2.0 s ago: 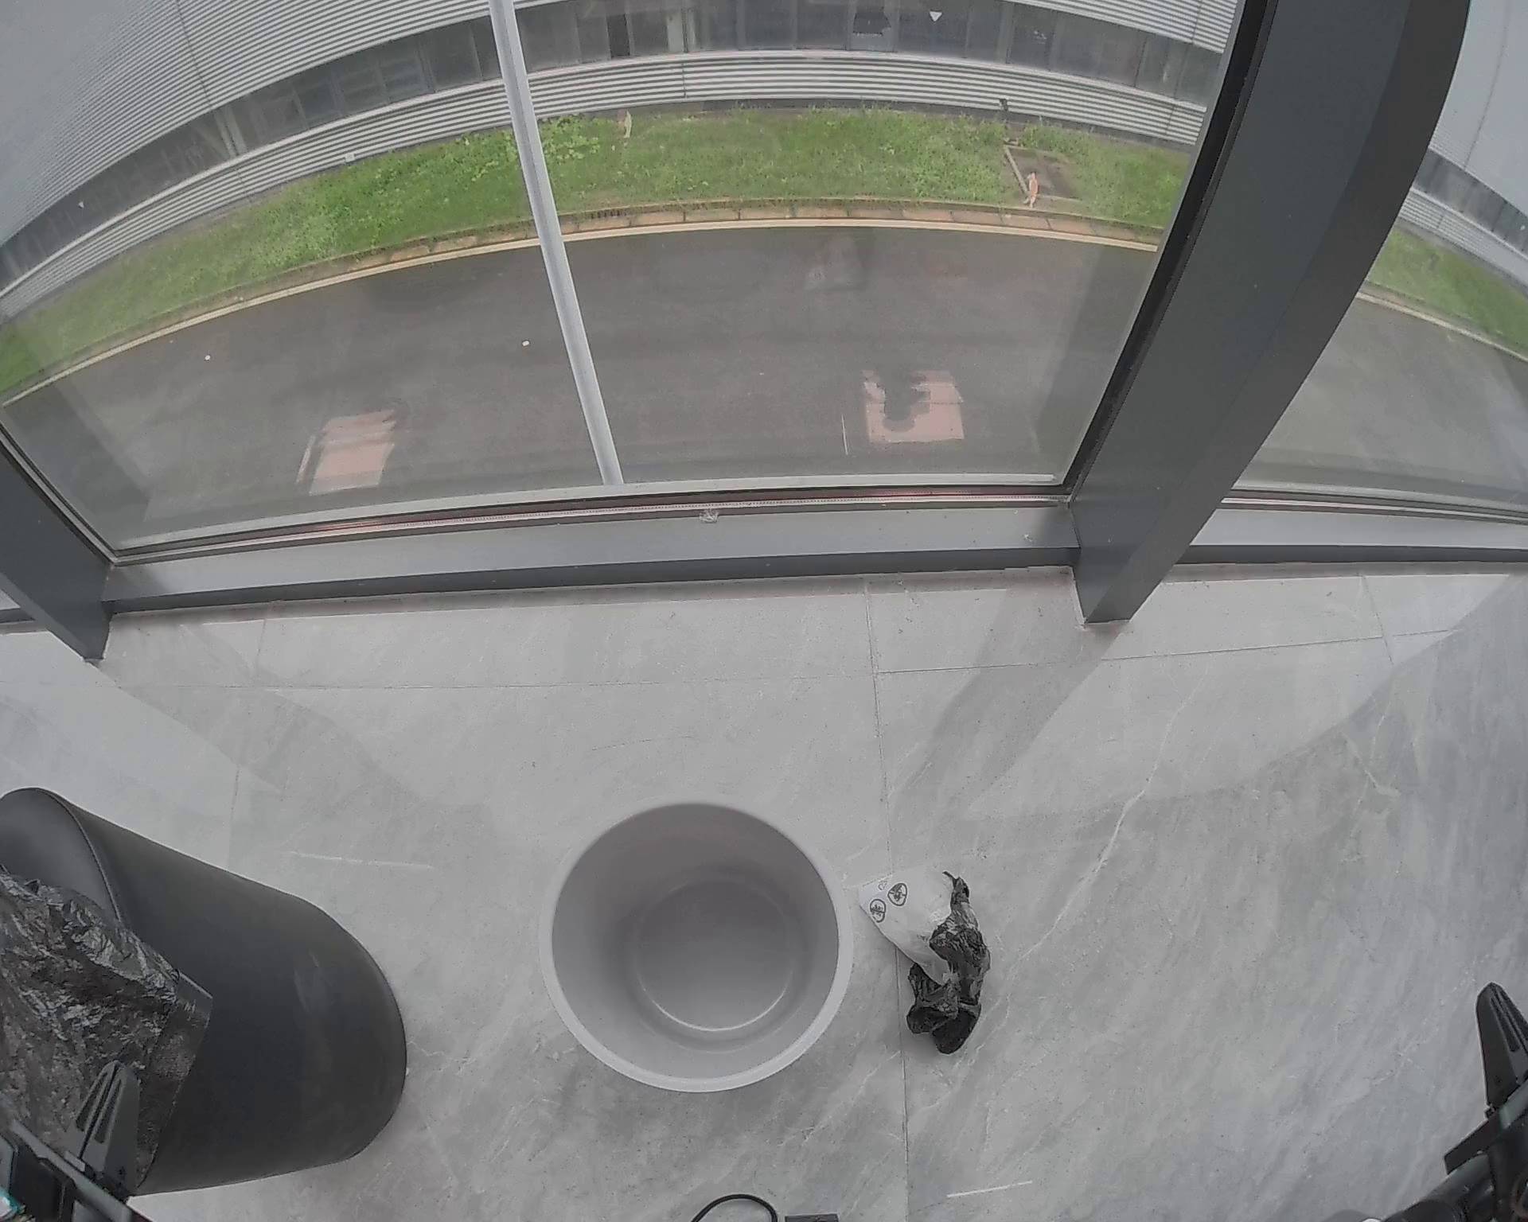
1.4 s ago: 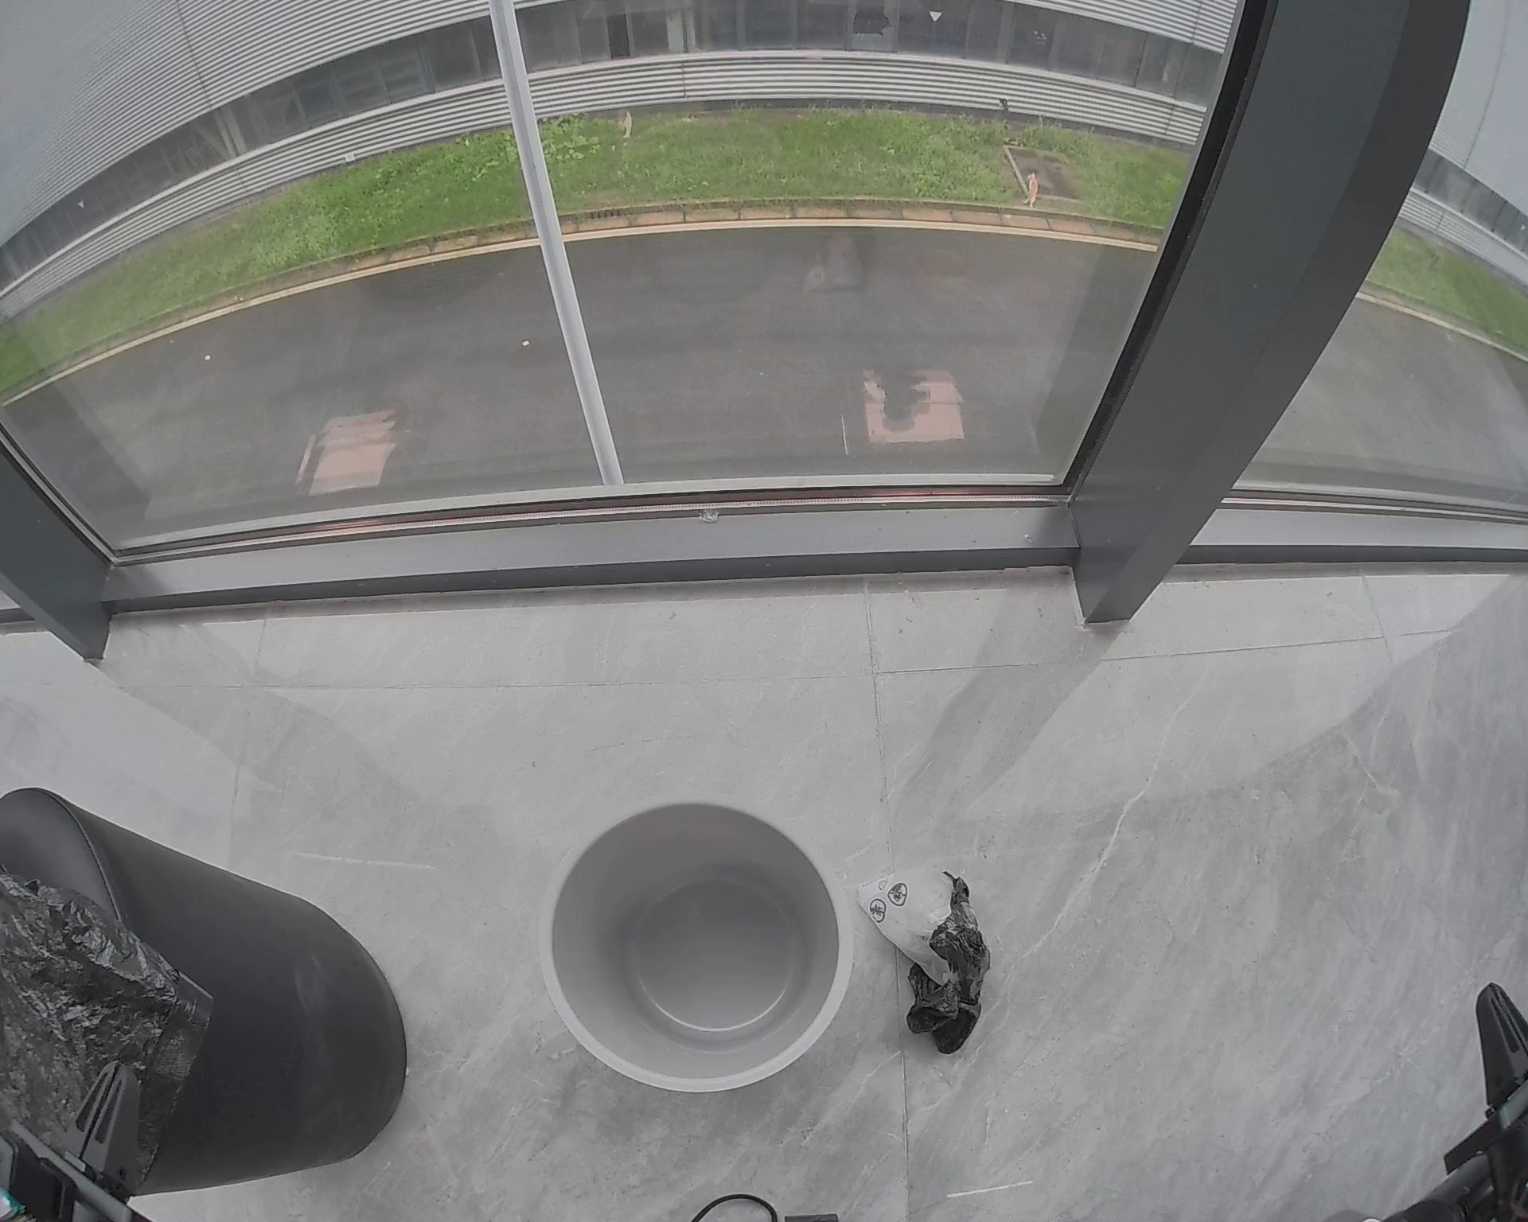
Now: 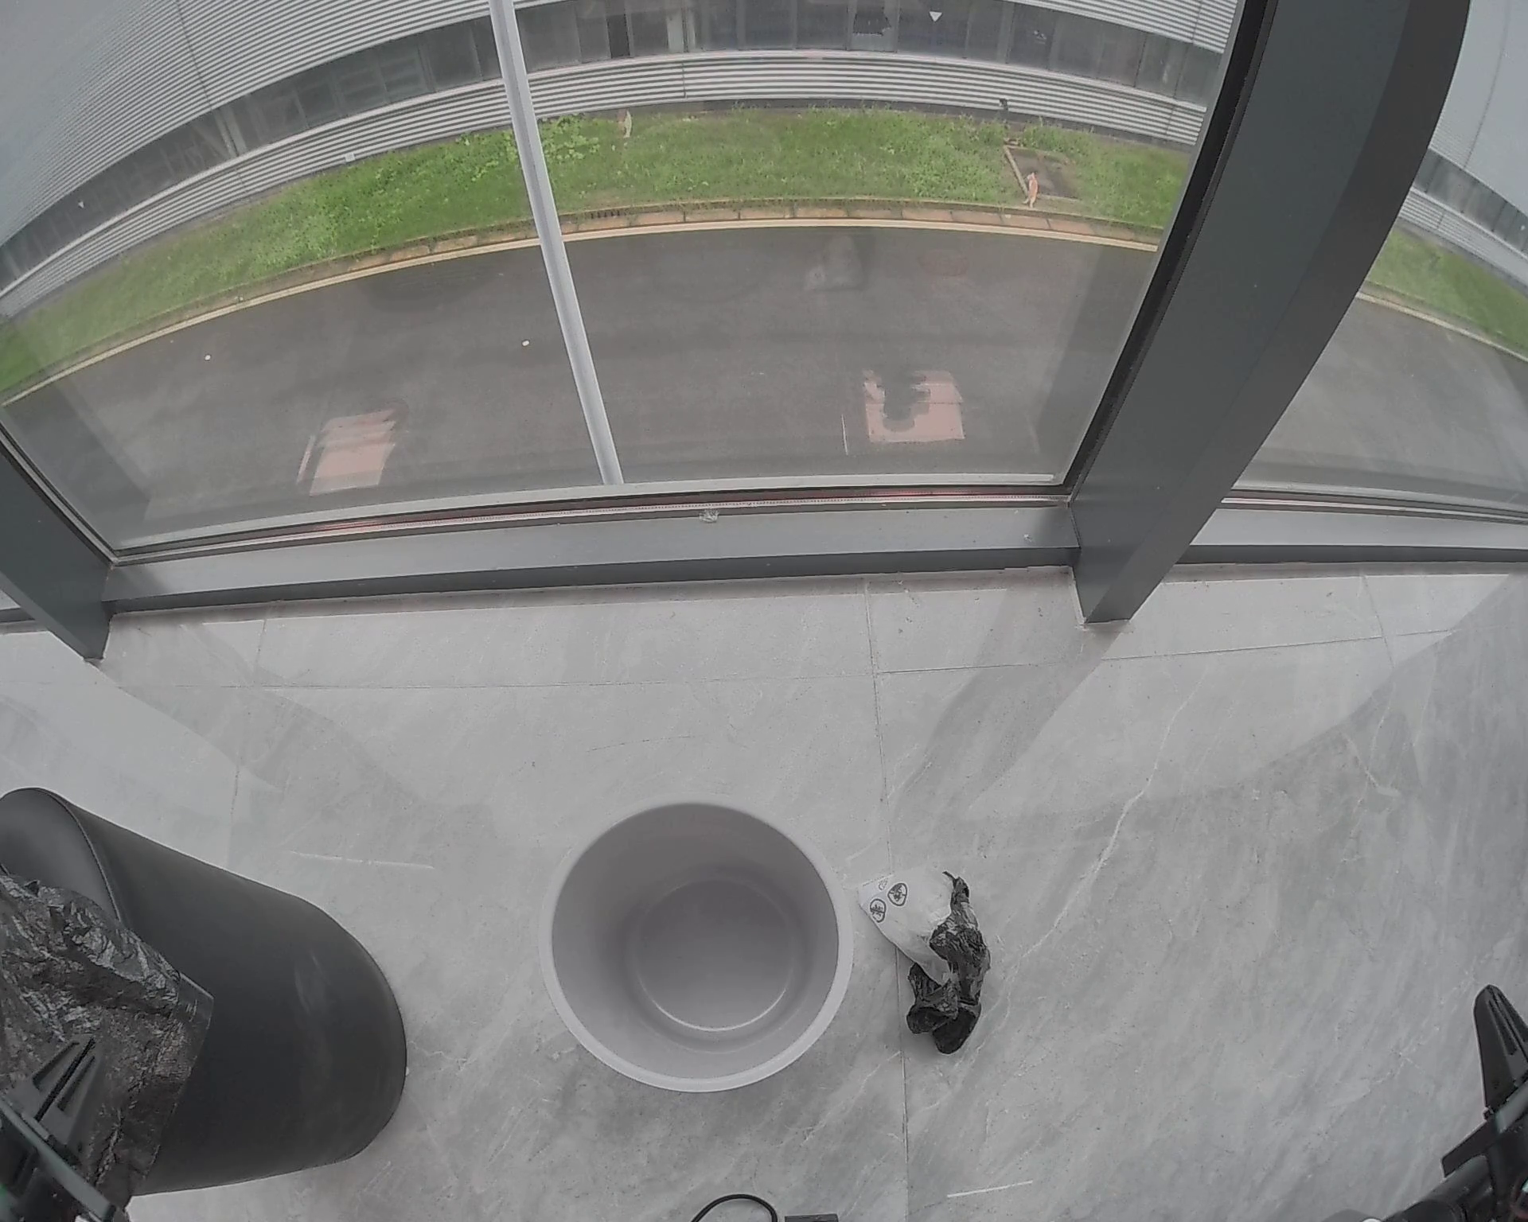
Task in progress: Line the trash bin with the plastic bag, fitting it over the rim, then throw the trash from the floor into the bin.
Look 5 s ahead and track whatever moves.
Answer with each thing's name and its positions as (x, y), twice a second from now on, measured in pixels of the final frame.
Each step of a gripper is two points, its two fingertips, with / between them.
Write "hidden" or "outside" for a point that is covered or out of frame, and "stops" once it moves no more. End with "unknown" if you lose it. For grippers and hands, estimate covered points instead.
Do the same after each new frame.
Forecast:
robot's left gripper: (97, 1043)/(103, 1049) (142, 998)/(148, 1004) (171, 999)/(176, 1006) (197, 1041)/(201, 1047) (174, 1053)/(180, 1060) (122, 983)/(223, 1118) (87, 953)/(187, 1079) (142, 986)/(256, 1092) (131, 969)/(247, 1070) (122, 990)/(238, 1090) (119, 983)/(235, 1078)
robot's right gripper: (1488, 992)/(1492, 990) (1479, 994)/(1482, 992) outside (1354, 512)/(1356, 513) (1275, 548)/(1278, 550) (1270, 557)/(1274, 558) (1261, 568)/(1264, 570) (1251, 580)/(1255, 581) stops

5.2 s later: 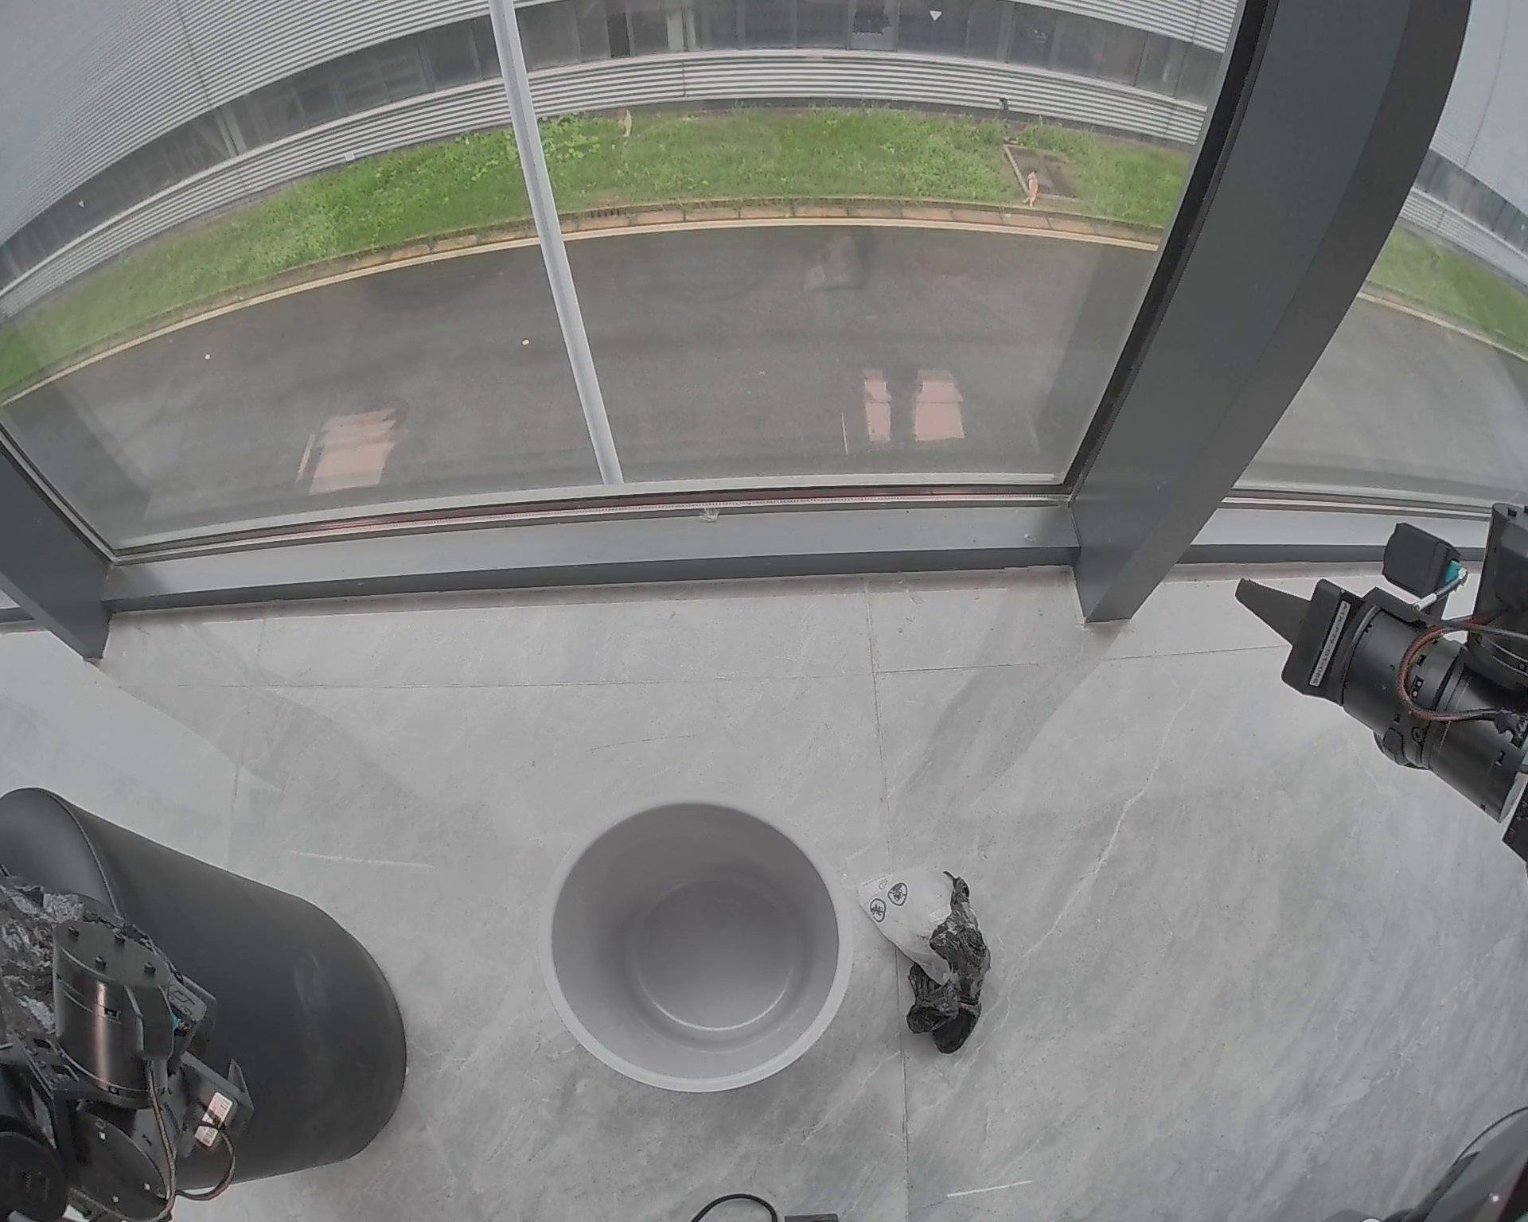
black plastic trash bag: (76, 1036) (76, 1036) (74, 1026) (145, 1010) (215, 993) (315, 948) (430, 867) (430, 814) (435, 769) (423, 750) (411, 738)
robot's left gripper: (117, 973)/(232, 1067) (172, 1020)/(178, 1024) (171, 996)/(177, 1001) (205, 936)/(212, 938) (266, 864)/(272, 865) (344, 853)/(346, 854) (327, 767)/(327, 766) (339, 745)/(335, 745) (316, 639)/(311, 638) (316, 586)/(311, 584) (292, 592)/(284, 589)
robot's right gripper: (1244, 589)/(1247, 590) (1246, 582)/(1250, 583) (1246, 583)/(1250, 584) (1247, 584)/(1250, 585) (1244, 592)/(1247, 593) (1216, 626)/(1219, 626) (1172, 660)/(1176, 661) (1030, 677)/(1035, 675) (725, 805)/(872, 738) (675, 862)/(820, 794) (624, 876)/(758, 811)

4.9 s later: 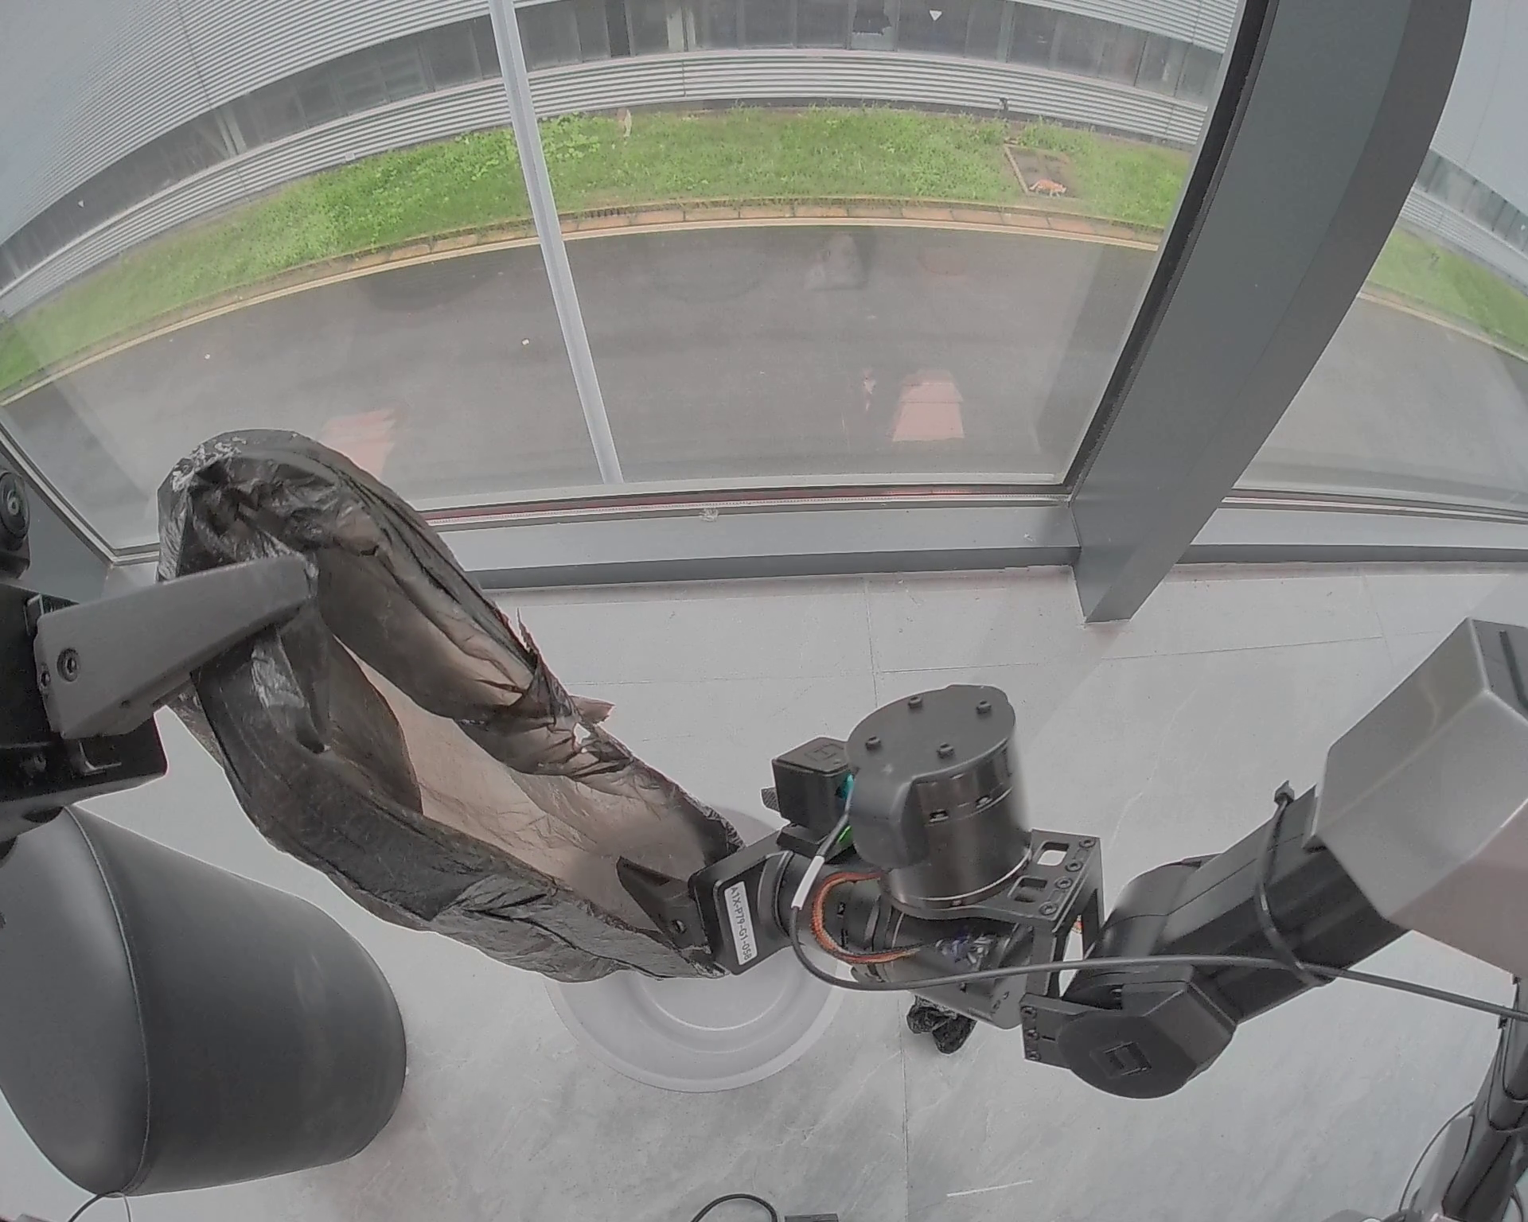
black plastic trash bag: (413, 735) (403, 747) (459, 791) (562, 858) (630, 897) (666, 911) (666, 897) (670, 878) (675, 864) (680, 864) (684, 897)
robot's left gripper: (299, 588)/(292, 585) (274, 598)/(266, 595) (292, 645)/(285, 643) (348, 743)/(344, 742) (428, 832)/(427, 830) (489, 829)/(490, 827) (542, 820)/(544, 818) (547, 802)/(549, 800) (568, 794)/(570, 792) (587, 813)/(589, 812) (581, 883)/(583, 882)
robot's right gripper: (628, 863)/(765, 798) (624, 890)/(752, 827) (706, 885)/(711, 882) (726, 952)/(731, 949) (747, 1010)/(751, 1006) (760, 1014)/(764, 1010) (711, 978)/(715, 974) (696, 932)/(701, 929) (707, 907)/(711, 904) (715, 900)/(719, 898) (730, 923)/(734, 921)

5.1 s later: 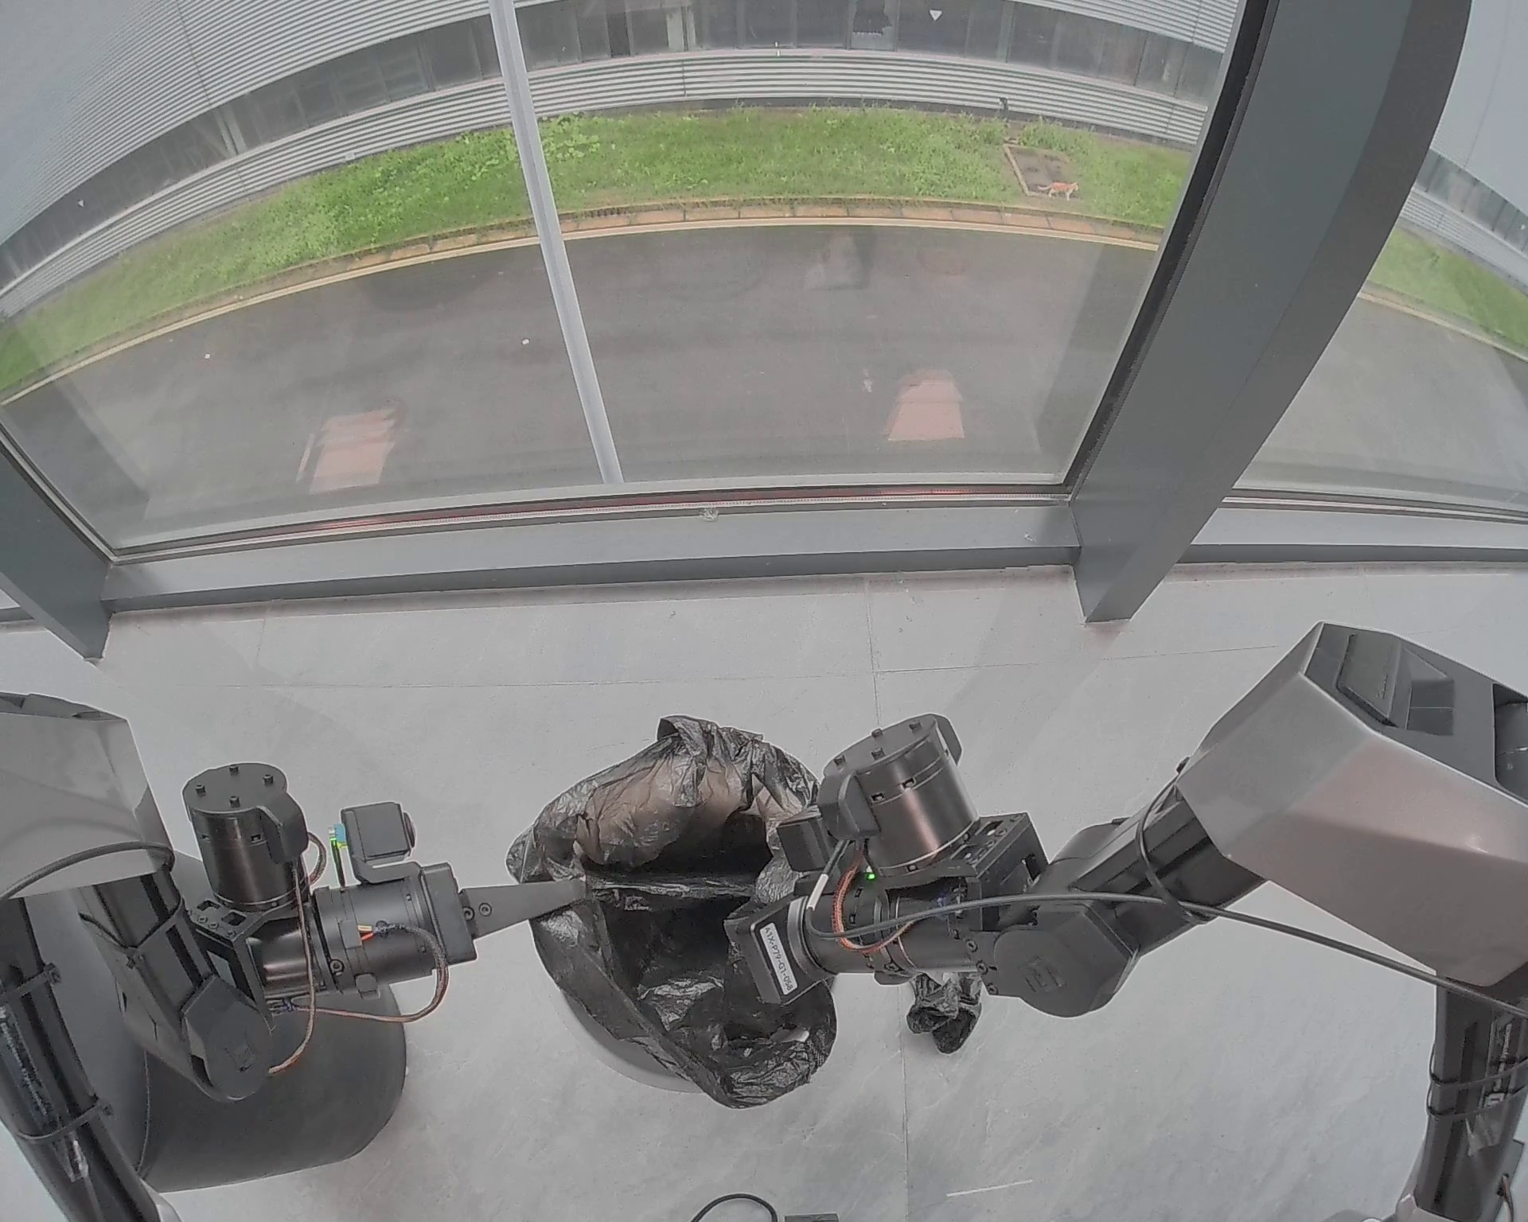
black plastic trash bag: (685, 902) (690, 946) (705, 962) (716, 962) (713, 958) (701, 952) (697, 946) stops
robot's left gripper: (578, 897)/(580, 896) (577, 951)/(580, 950) (578, 970)/(580, 969) (572, 968)/(575, 967) (570, 967)/(572, 966) (567, 961)/(569, 961) (564, 951)/(566, 951) (535, 938)/(539, 940) (515, 924)/(519, 925) (511, 938)/(515, 939) (483, 915)/(564, 933)
robot's right gripper: (732, 927)/(736, 925) (767, 989)/(772, 986) (813, 996)/(817, 994) (860, 954)/(864, 952) (880, 956)/(885, 953) (812, 944)/(917, 892) (790, 859)/(902, 818) stops

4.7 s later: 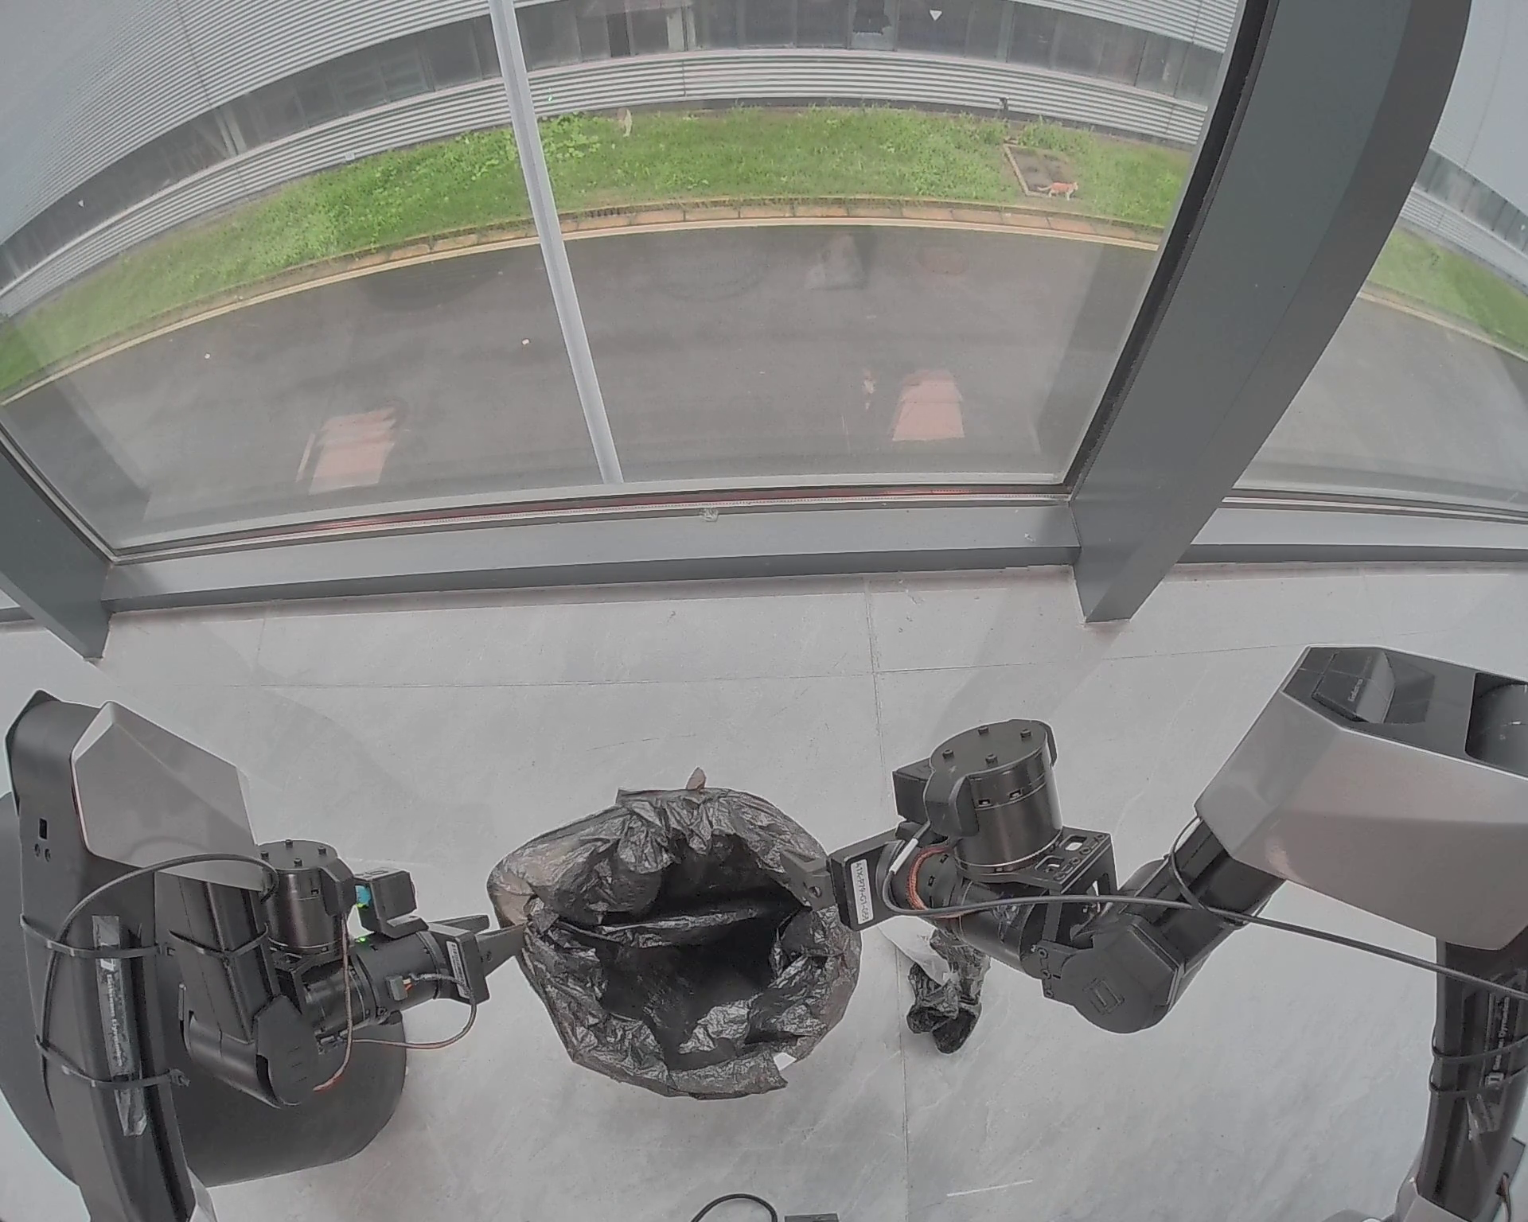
robot's left gripper: (492, 929)/(532, 936) (489, 905)/(570, 920) (461, 901)/(543, 910) (427, 900)/(510, 907) (501, 883)/(602, 898) (522, 876)/(632, 909) (497, 867)/(605, 901) (503, 868)/(610, 901) (515, 835)/(631, 869) (524, 818)/(644, 854) (511, 793)/(630, 821)
robot's right gripper: (790, 851)/(904, 810) (793, 850)/(907, 811) (795, 833)/(912, 794) (799, 824)/(919, 784) (820, 803)/(940, 769) stops

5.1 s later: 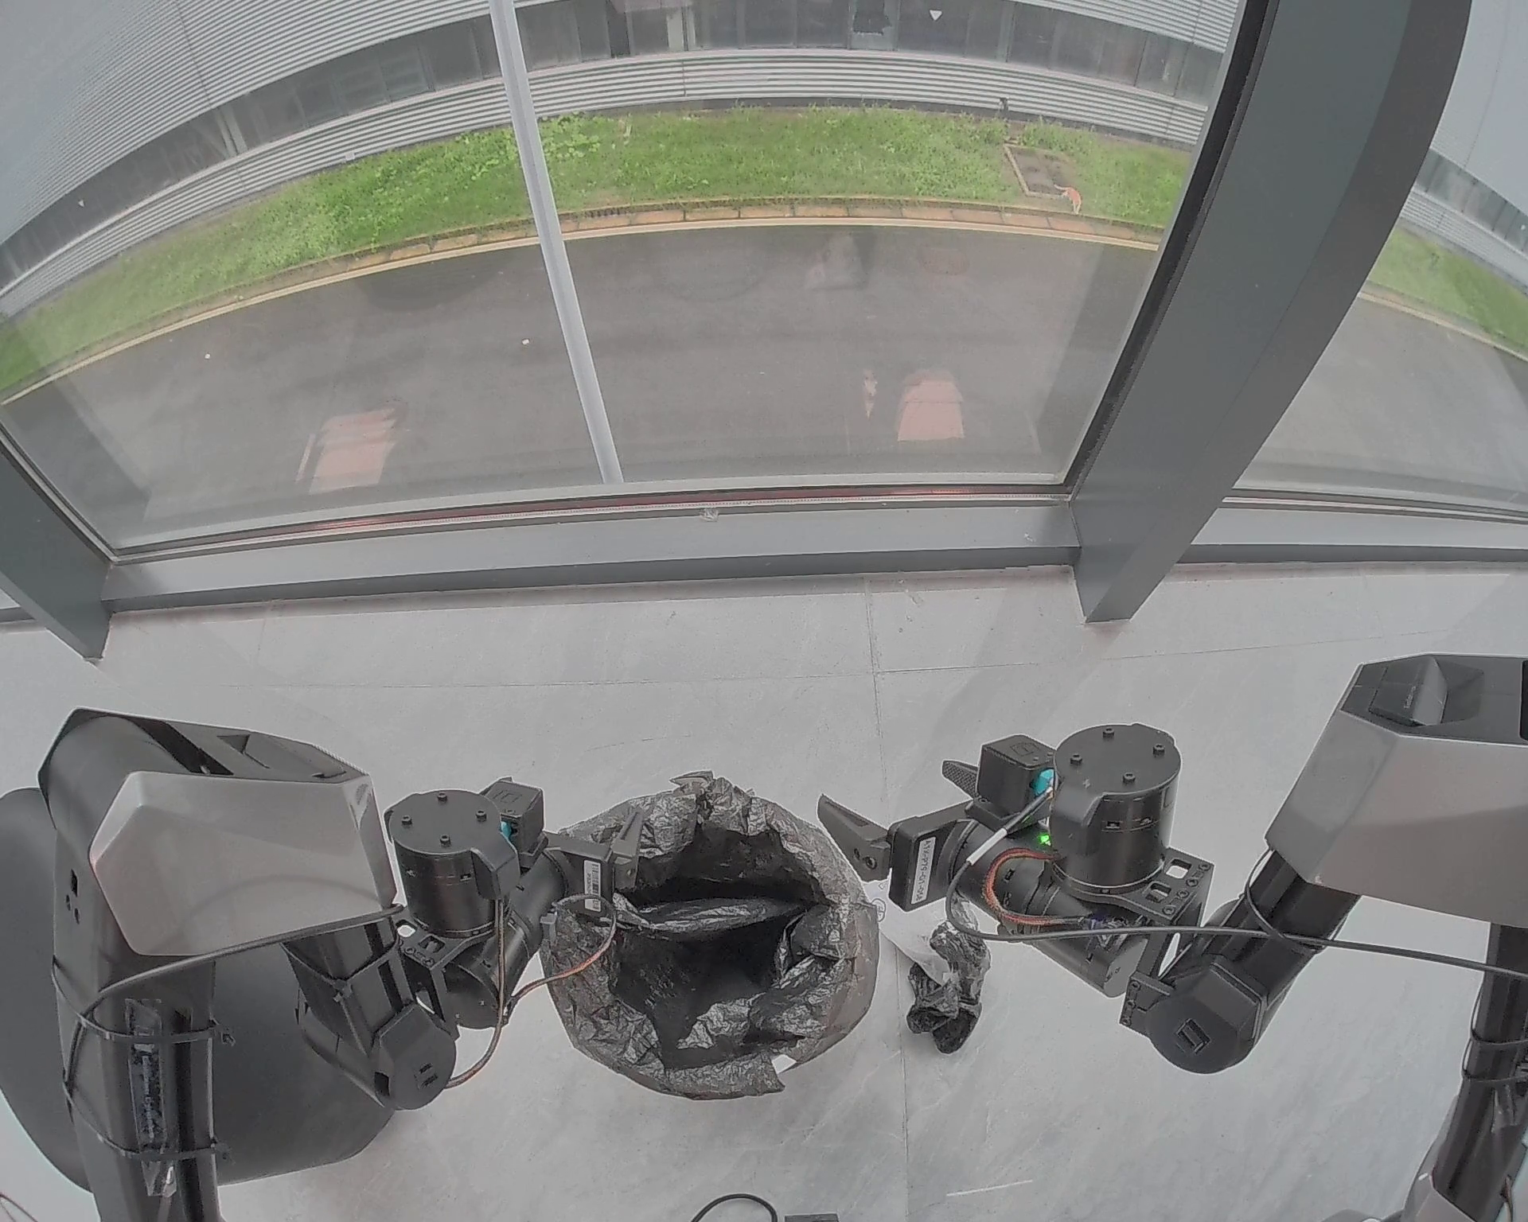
crumpled black and white plastic trash: (933, 955) (933, 955) (933, 955) (933, 955) (933, 955) (933, 955) (933, 955) (933, 955) (937, 967) (953, 1026) (972, 1050)
robot's left gripper: (518, 791)/(637, 820) (552, 825)/(667, 860) (564, 793)/(685, 827) (435, 619)/(590, 644) (109, 621)/(241, 633) outside/(74, 956) (64, 1033)/(169, 1084) (82, 1048)/(188, 1101) (82, 1049)/(187, 1101) stops
robot's right gripper: (828, 802)/(945, 769) (828, 803)/(945, 770) (827, 809)/(944, 776) (831, 820)/(946, 786) (839, 825)/(954, 785) (843, 811)/(956, 762) (842, 763)/(949, 717) (817, 743)/(915, 705) (828, 767)/(920, 732) (906, 1020)/(983, 974) (948, 1052)/(1027, 1012)

